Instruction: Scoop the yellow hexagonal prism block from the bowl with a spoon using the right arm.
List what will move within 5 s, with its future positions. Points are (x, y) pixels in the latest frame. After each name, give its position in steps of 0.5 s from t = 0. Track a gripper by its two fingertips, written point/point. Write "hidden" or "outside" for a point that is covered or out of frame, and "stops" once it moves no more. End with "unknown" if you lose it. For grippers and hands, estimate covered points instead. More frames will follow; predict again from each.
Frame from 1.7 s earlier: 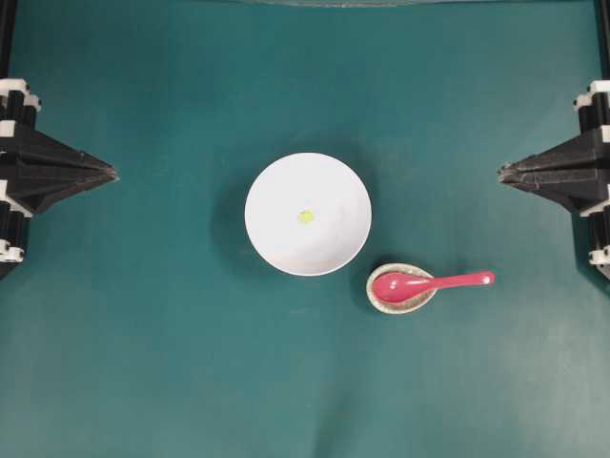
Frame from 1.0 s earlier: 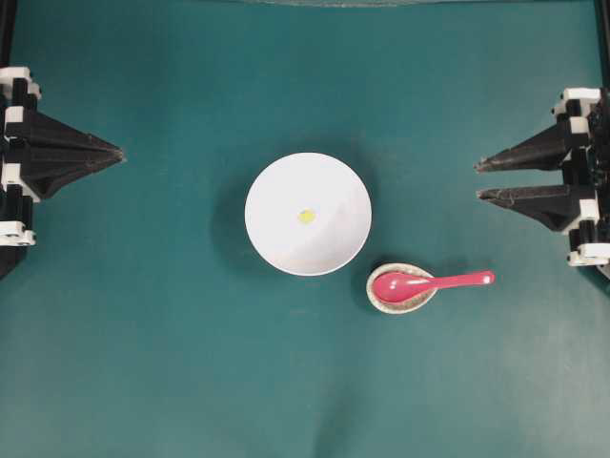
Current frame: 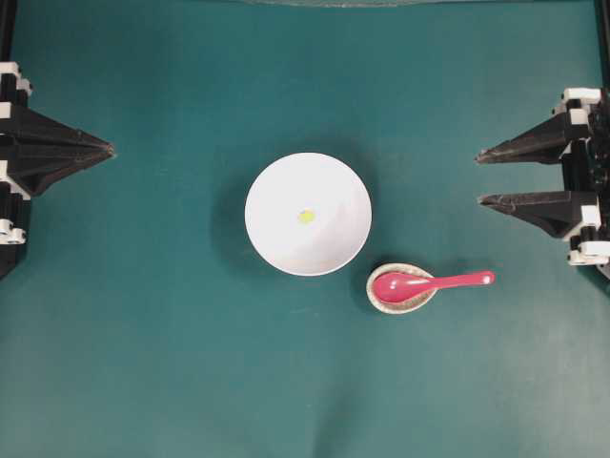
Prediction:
robot's left gripper: (102, 134)/(102, 144) (101, 144)/(101, 154) (102, 144)/(101, 155) (103, 146)/(102, 156) (103, 146)/(103, 156) stops
robot's right gripper: (494, 213)/(488, 142) (487, 246)/(479, 182) (475, 278)/(467, 220) (468, 302)/(461, 246) (455, 315)/(449, 260) (453, 314)/(448, 260) (454, 313)/(449, 260) (453, 309)/(449, 259) (453, 304)/(450, 262) (452, 298)/(449, 266) (451, 294)/(449, 261)

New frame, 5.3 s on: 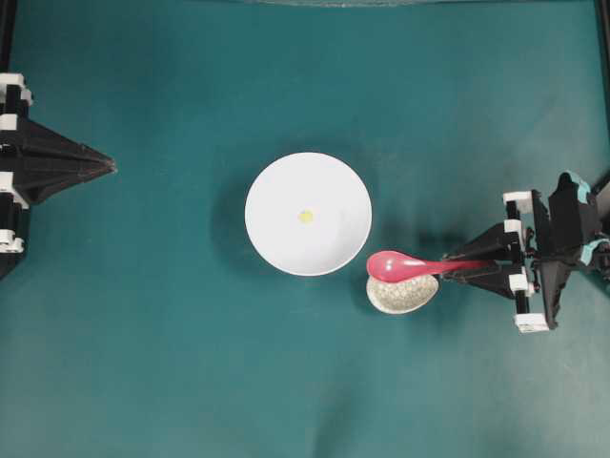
red soup spoon: (423, 266) (409, 250) (396, 227) (375, 210) (352, 208) (346, 211) (335, 210) (324, 211) (311, 212) (305, 211) (304, 208)
yellow hexagonal prism block: (306, 217) (306, 217) (306, 217) (306, 217) (306, 217) (306, 217) (298, 217) (287, 217) (274, 216) (268, 214) (287, 215)
robot's right gripper: (452, 284)/(450, 251) (438, 268)/(436, 233) (431, 244)/(431, 210) (405, 223)/(411, 193) (380, 220)/(388, 191) (369, 222)/(377, 194) (358, 220)/(367, 193) (343, 225)/(352, 198) (327, 222)/(338, 196) (320, 219)/(331, 193) (325, 220)/(334, 200)

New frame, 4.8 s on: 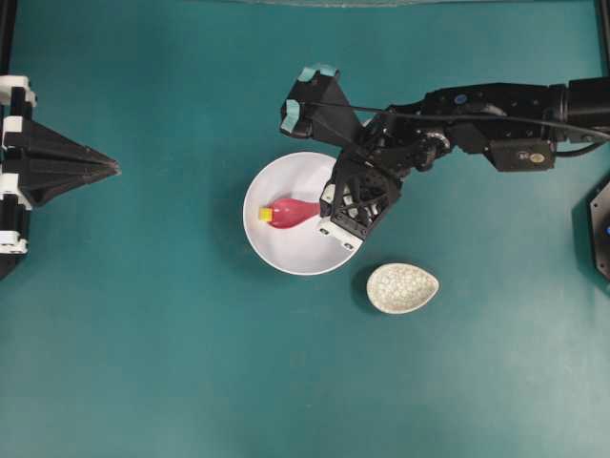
red soup spoon: (304, 211) (304, 204) (331, 200) (358, 196) (386, 192) (405, 233) (424, 275) (425, 284) (421, 284) (422, 284) (427, 284)
yellow hexagonal prism block: (266, 214) (323, 218) (318, 218) (312, 217) (306, 217) stops
robot's right gripper: (320, 219)/(331, 194) (327, 219)/(337, 200) (326, 216)/(336, 197) (355, 210)/(363, 189) (417, 212)/(423, 190) (455, 254)/(457, 231) (465, 295)/(466, 271) (461, 302)/(462, 278) (456, 307)/(458, 270) (457, 312)/(457, 258) (451, 307)/(447, 248)

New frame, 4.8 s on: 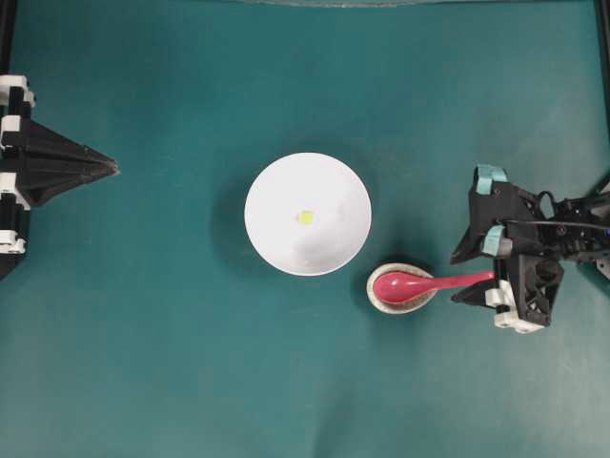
robot's right gripper: (457, 310)/(454, 252) (445, 305)/(440, 244) (452, 310)/(442, 250) (456, 313)/(445, 254) (457, 312)/(450, 254) (456, 311)/(449, 254) (456, 307)/(450, 259) (455, 306)/(449, 261) (453, 306)/(448, 263) stops

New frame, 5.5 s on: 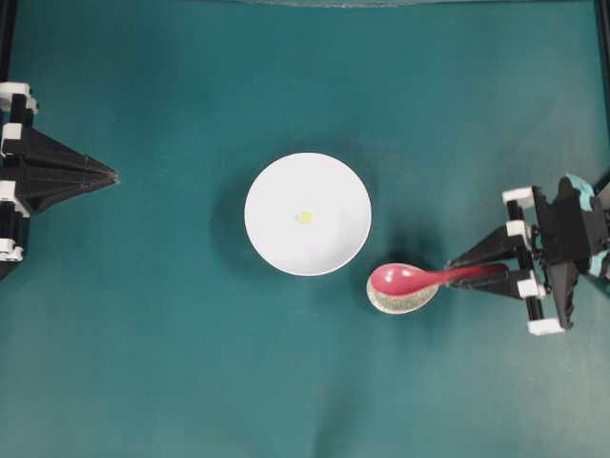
red soup spoon: (431, 278) (428, 243) (425, 209) (414, 207) (384, 206) (360, 213) (348, 209) (344, 211) (335, 212) (324, 213) (308, 206)
yellow hexagonal prism block: (306, 217) (306, 217) (306, 217) (306, 217) (306, 217) (306, 217) (306, 217) (305, 217) (301, 217) (288, 216) (272, 207)
robot's right gripper: (459, 293)/(453, 257) (462, 258)/(458, 219) (453, 226)/(450, 187) (439, 225)/(436, 186) (410, 217)/(408, 181) (380, 224)/(378, 189) (367, 217)/(367, 184) (361, 219)/(361, 186) (352, 219)/(352, 186) (338, 220)/(339, 187) (322, 213)/(324, 180)

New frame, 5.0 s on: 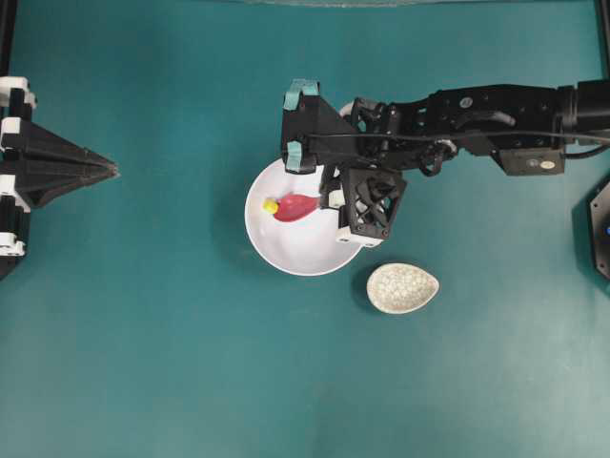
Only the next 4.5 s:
red soup spoon: (307, 205) (304, 206) (305, 208) (312, 209) (323, 201) (335, 193) (341, 187) (343, 182) (338, 173) (333, 164)
yellow hexagonal prism block: (271, 206) (271, 207) (273, 208) (278, 209) (289, 199) (300, 189) (304, 183) (303, 178) (294, 169) (289, 159)
robot's right gripper: (321, 213)/(323, 180) (313, 210)/(315, 177) (319, 217)/(321, 184) (328, 221)/(329, 187) (339, 213)/(341, 178) (360, 207)/(362, 171) (369, 202)/(371, 165) (371, 199)/(373, 160) (364, 192)/(366, 152) (360, 185)/(362, 145)

